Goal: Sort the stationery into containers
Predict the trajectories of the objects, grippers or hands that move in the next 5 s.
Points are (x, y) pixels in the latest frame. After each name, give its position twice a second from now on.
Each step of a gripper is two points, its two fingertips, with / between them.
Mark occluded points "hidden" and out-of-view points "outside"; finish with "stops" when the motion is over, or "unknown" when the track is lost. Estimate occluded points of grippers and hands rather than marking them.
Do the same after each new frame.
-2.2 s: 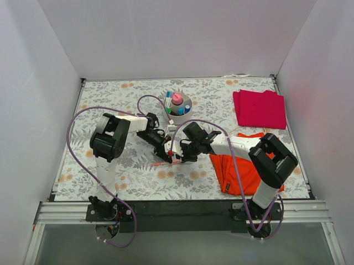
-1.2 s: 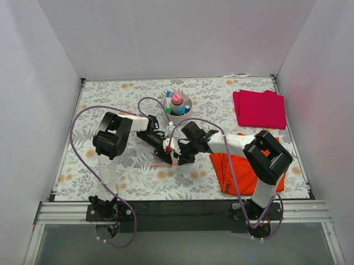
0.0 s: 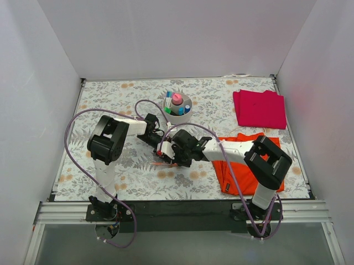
thin orange pen: (165, 165) (166, 165) (166, 166) (169, 164) (172, 163) (174, 163) (174, 165) (175, 167) (176, 170) (176, 167) (176, 164)
robot's left gripper: (173, 163)/(174, 163) (173, 163)/(174, 163) (169, 161)/(173, 164) (168, 161)/(171, 165) (170, 161)/(172, 164) (173, 162)/(175, 165) (174, 162)/(176, 166) (172, 161)/(173, 168) (167, 158)/(170, 172) (167, 157)/(171, 168) (167, 156)/(170, 166)
robot's right gripper: (178, 164)/(178, 164) (178, 164)/(178, 164) (180, 165)/(180, 165) (181, 163)/(181, 163) (182, 163)/(182, 163) (183, 165)/(183, 165) (185, 166)/(185, 166) stops

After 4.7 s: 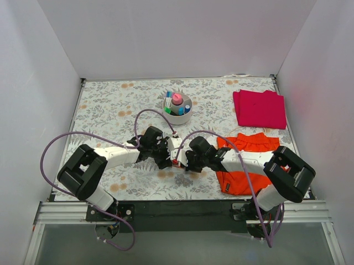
thin orange pen: (176, 166) (176, 163) (178, 160) (178, 156) (173, 156) (171, 157) (168, 159) (167, 161) (168, 163) (170, 162) (173, 160)
robot's left gripper: (167, 157)/(171, 167) (162, 162)/(164, 173) (161, 139)/(164, 149) (169, 158)/(171, 162) (172, 159)/(173, 160) (173, 161)/(173, 161) (172, 163)/(173, 163) (171, 165)/(171, 165) (171, 166)/(172, 166) (171, 167)/(172, 167) (174, 164)/(175, 165)
robot's right gripper: (186, 167)/(186, 167) (188, 163)/(188, 163) (196, 161)/(196, 161) (194, 152)/(194, 152) (187, 152)/(187, 152) (186, 151)/(186, 151) (184, 153)/(184, 153) (182, 155)/(182, 155) (182, 157)/(182, 157) (180, 157)/(180, 157) (165, 153)/(165, 153)

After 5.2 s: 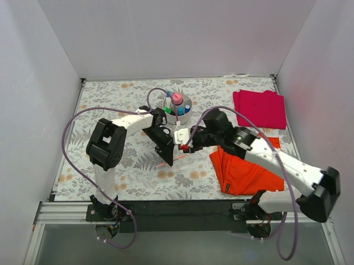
thin orange pen: (173, 160) (176, 130) (180, 106) (183, 96) (185, 97) (186, 95) (188, 91) (186, 89) (184, 89) (183, 91) (178, 93)
robot's left gripper: (172, 165)/(173, 165) (174, 137)/(175, 138) (182, 105)/(184, 106) (185, 98)/(186, 99) (188, 101)/(189, 102) (189, 101)/(190, 102) (176, 93)/(186, 98) (135, 84)/(151, 87) (138, 89)/(152, 92) (139, 91)/(154, 94) (139, 91)/(154, 94)
robot's right gripper: (178, 146)/(177, 138) (204, 116)/(215, 107) (196, 98)/(200, 97) (193, 96)/(196, 95) (186, 93)/(189, 92) (186, 92)/(187, 92) (188, 85)/(188, 85) (186, 82)/(186, 82) (184, 83)/(184, 83) (182, 89)/(182, 89) (179, 97)/(186, 90)

